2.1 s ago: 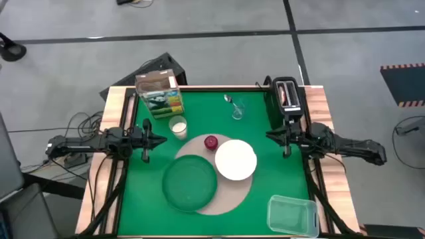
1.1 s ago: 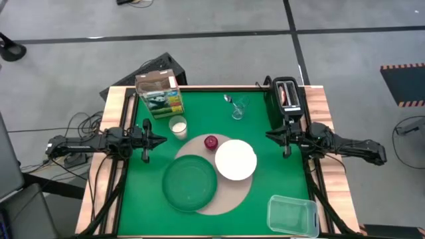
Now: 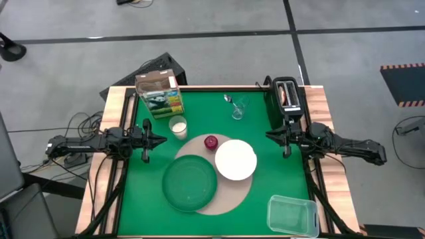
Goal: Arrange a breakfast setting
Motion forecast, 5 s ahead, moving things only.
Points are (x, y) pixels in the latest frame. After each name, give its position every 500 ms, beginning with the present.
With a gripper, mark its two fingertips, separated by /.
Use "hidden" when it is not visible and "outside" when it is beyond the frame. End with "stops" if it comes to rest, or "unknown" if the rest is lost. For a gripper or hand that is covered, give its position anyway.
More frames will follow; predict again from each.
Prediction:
colorful cereal box: (161, 95) (161, 95) (161, 95) (161, 95) (161, 95) (161, 95) (161, 95) (161, 95) (161, 95) (165, 92) (172, 85)
robot's left gripper: (167, 139)/(167, 140) (166, 137)/(166, 138) (161, 126)/(161, 126) (158, 116)/(158, 116) (151, 95)/(156, 102) (155, 87)/(164, 97) (158, 85)/(165, 97) (161, 92)/(166, 101) (163, 95)/(163, 95) (166, 95)/(166, 95) (167, 88)/(167, 88)
robot's right gripper: (266, 135)/(266, 133) (266, 135)/(266, 133) (266, 135)/(266, 132) (267, 128)/(267, 125) stops

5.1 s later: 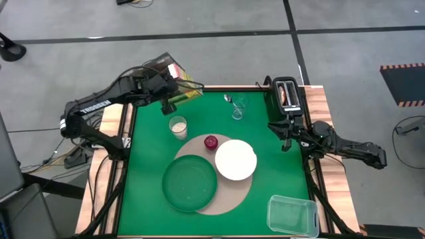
colorful cereal box: (173, 83) (185, 82) (196, 89) (206, 94) (214, 98) (222, 101) (227, 104) (229, 106) (231, 109) (236, 112) (249, 121)
robot's left gripper: (169, 87)/(169, 87) (176, 88)/(176, 88) (183, 96)/(183, 96) (194, 99)/(194, 99) (200, 103)/(200, 103) (210, 105)/(210, 105) (212, 110)/(212, 110) (214, 114)/(214, 114) (215, 113)/(215, 113) (214, 120)/(214, 127) (204, 129)/(205, 138)
robot's right gripper: (268, 125)/(268, 122) (265, 126)/(267, 117) (266, 123)/(268, 113) (265, 124)/(267, 110) (263, 121)/(267, 106) (257, 125)/(259, 109) (245, 121)/(249, 105) (245, 125)/(246, 106) (245, 121)/(246, 110) (252, 126)/(252, 114) (270, 130)/(269, 120)

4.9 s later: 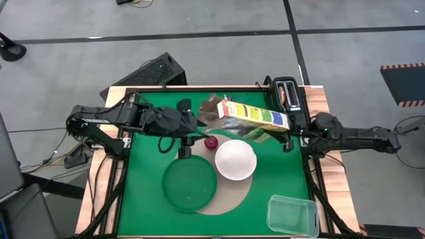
colorful cereal box: (246, 119) (262, 128) (270, 135) (277, 143) (277, 143) (275, 145) (276, 145) (275, 145) (274, 145) stops
robot's left gripper: (206, 126)/(206, 136) (201, 139)/(202, 148) (206, 156)/(208, 165) (211, 160)/(213, 168) (210, 157)/(213, 165) stops
robot's right gripper: (266, 129)/(266, 118) (285, 134)/(283, 124) (296, 140)/(293, 130) (298, 144)/(295, 136) (298, 145)/(295, 136) (294, 148)/(291, 139) (297, 146)/(295, 137) (293, 147)/(291, 138) (297, 144)/(295, 135) (293, 145)/(292, 136) (292, 144)/(291, 135)

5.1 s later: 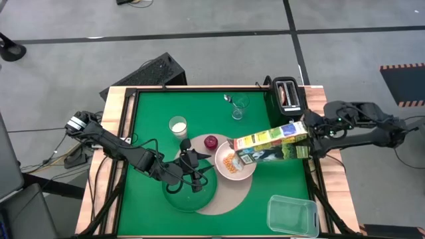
colorful cereal box: (271, 144) (270, 144) (268, 144) (268, 144) (275, 141) (278, 139) (276, 138) (269, 132) (261, 128) (249, 127) (239, 126)
robot's left gripper: (211, 156)/(213, 165) (211, 156)/(213, 165) (211, 156)/(213, 165) (211, 156)/(213, 165) (211, 156)/(213, 165) (212, 157)/(214, 165) (211, 156)/(214, 164) (214, 155)/(217, 163) (217, 147)/(220, 156) (215, 139)/(223, 161) (216, 130)/(224, 153)
robot's right gripper: (292, 144)/(291, 135) (291, 144)/(289, 134) (289, 143)/(288, 134) (290, 143)/(288, 134) (297, 141)/(294, 132) (302, 140)/(299, 131) (302, 140)/(297, 131) (296, 136)/(290, 127) (286, 135)/(280, 125) (278, 135)/(273, 124) (265, 134)/(261, 124)

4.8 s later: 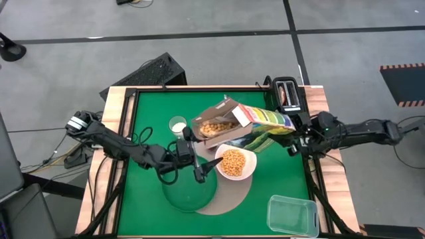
colorful cereal box: (243, 125) (232, 127) (225, 126) (221, 125) (221, 125) (217, 124) (204, 117) (174, 94) (153, 81) (150, 84) (151, 90)
robot's left gripper: (216, 135)/(223, 157) (219, 131)/(225, 154) (217, 121)/(225, 142) (220, 130)/(222, 137) (220, 131)/(222, 138) (218, 130)/(221, 137) (203, 121)/(206, 127) (166, 93)/(172, 97) (150, 83)/(156, 85) (145, 89)/(151, 91) (148, 97)/(153, 98)
robot's right gripper: (271, 134)/(266, 123) (259, 135)/(254, 125) (250, 138)/(245, 127) (246, 140)/(240, 129) (246, 144)/(239, 132) (247, 140)/(240, 126) (253, 142)/(246, 127) (250, 158)/(244, 144) (250, 182)/(242, 168) (250, 189)/(242, 175) (251, 191)/(242, 176)

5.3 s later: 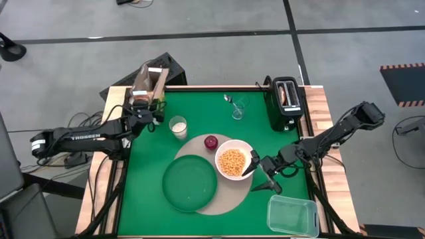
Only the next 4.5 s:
robot's left gripper: (148, 100)/(153, 102) (144, 102)/(151, 103) (143, 101)/(154, 104) (144, 102)/(158, 107) (143, 102)/(159, 106) (147, 92)/(162, 99) (143, 80)/(159, 88) (144, 74)/(159, 83) (167, 97)/(170, 116) (178, 105)/(179, 126)
robot's right gripper: (251, 191)/(242, 176) (251, 190)/(242, 176) (251, 190)/(242, 176) (251, 190)/(242, 176) (250, 189)/(242, 175) (250, 189)/(242, 175) (250, 189)/(242, 175) (250, 189)/(242, 175) (248, 171)/(242, 156) (246, 143)/(246, 129)

